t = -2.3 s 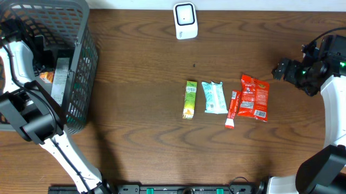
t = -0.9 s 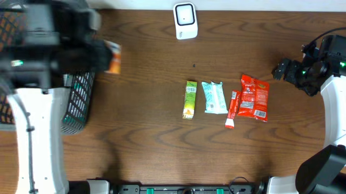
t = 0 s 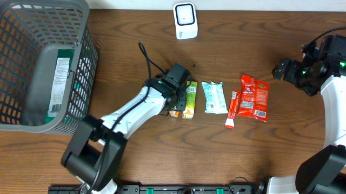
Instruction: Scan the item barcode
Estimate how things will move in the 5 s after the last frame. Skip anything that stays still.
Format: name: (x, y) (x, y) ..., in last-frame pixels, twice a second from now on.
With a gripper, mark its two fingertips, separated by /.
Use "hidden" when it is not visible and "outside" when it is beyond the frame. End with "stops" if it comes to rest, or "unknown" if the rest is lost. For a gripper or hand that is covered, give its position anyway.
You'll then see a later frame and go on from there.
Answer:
large green 3M pouch: (63, 86) (63, 86) (63, 86) (63, 86) (63, 86) (63, 86) (64, 86) (63, 84) (48, 62) (34, 46) (76, 52)
robot's left gripper: (180, 98)/(186, 99) (175, 99)/(190, 100) (169, 80)/(189, 82) (64, 38)/(90, 30) (15, 51)/(42, 36) (32, 72)/(57, 60) (51, 85)/(73, 76) (59, 82)/(68, 78) (54, 71)/(55, 71) (11, 35)/(12, 34) (59, 49)/(61, 49)

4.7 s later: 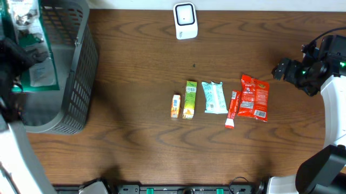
large green 3M pouch: (29, 41) (107, 59) (147, 86) (152, 96) (155, 99) stops
robot's left gripper: (8, 32)/(9, 31) (101, 61)/(102, 60) (148, 85)/(149, 85) (149, 94)/(155, 92) (130, 82)/(150, 77) (114, 80)/(140, 75) stops
robot's right gripper: (274, 71)/(297, 82) (274, 71)/(297, 82) (274, 71)/(297, 82) (274, 71)/(297, 82) (274, 71)/(297, 82) (274, 71)/(297, 82) (274, 71)/(297, 82) (274, 71)/(297, 82) (267, 76)/(286, 89) (262, 74)/(283, 86) (265, 82)/(281, 90)

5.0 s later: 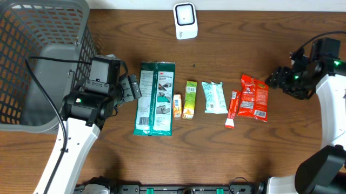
pale teal wipes packet: (215, 98) (215, 98) (215, 98) (215, 98) (215, 98) (214, 98) (214, 98) (213, 98) (216, 96) (218, 79) (217, 55)
robot's left gripper: (113, 80)/(140, 75) (113, 80)/(140, 75) (113, 80)/(140, 75) (113, 80)/(140, 75) (113, 80)/(140, 75) (113, 80)/(140, 75) (135, 75)/(144, 73) (154, 85)/(161, 84) (155, 83)/(162, 82) (140, 71)/(149, 69) (118, 65)/(134, 60)
robot's right gripper: (265, 82)/(281, 90) (225, 88)/(242, 88) (212, 92)/(229, 89) (215, 90)/(228, 87) (211, 94)/(222, 91) (214, 90)/(225, 89) (213, 94)/(223, 94) (211, 97)/(216, 96) (219, 97)/(219, 97) (223, 73)/(223, 73) (215, 61)/(215, 61)

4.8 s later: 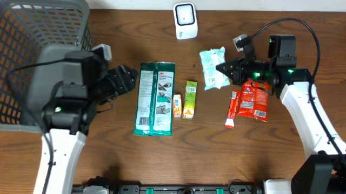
pale teal wipes packet: (214, 68) (220, 35) (208, 14) hidden hidden (182, 2) (177, 8) (177, 12) (179, 8) (180, 8) (194, 16)
robot's left gripper: (127, 66)/(140, 63) (102, 60)/(117, 53) (88, 51)/(110, 41) stops
robot's right gripper: (218, 66)/(218, 66) (223, 36)/(223, 36) (217, 13)/(217, 13) outside outside outside (177, 8)/(177, 8) (177, 12)/(177, 12) (176, 2)/(176, 2) (180, 10)/(180, 10) (180, 5)/(180, 5)

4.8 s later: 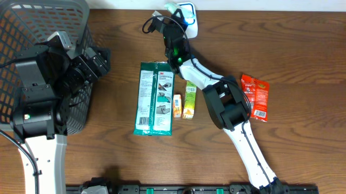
pale teal wipes packet: (180, 11) (217, 23) (254, 36) (291, 48) (302, 76) (305, 86) stops
robot's right gripper: (179, 11)/(179, 11) (183, 8)/(183, 8) outside (295, 47)/(295, 47) (307, 75)/(307, 75) (300, 79)/(318, 81) (291, 63)/(304, 69) (245, 84)/(257, 88) (220, 100)/(232, 102) (222, 105)/(234, 106) (222, 107)/(231, 108)

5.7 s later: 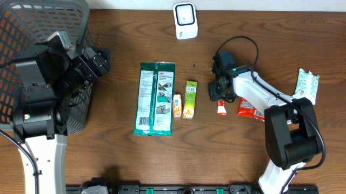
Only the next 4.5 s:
robot's right gripper: (212, 96)/(221, 95) (215, 91)/(228, 89) (218, 102)/(223, 102) (220, 104)/(220, 104) (220, 105)/(220, 105) (222, 108)/(222, 108) (222, 108)/(222, 108) (220, 105)/(227, 105) (221, 108)/(226, 108) (221, 108)/(223, 108)

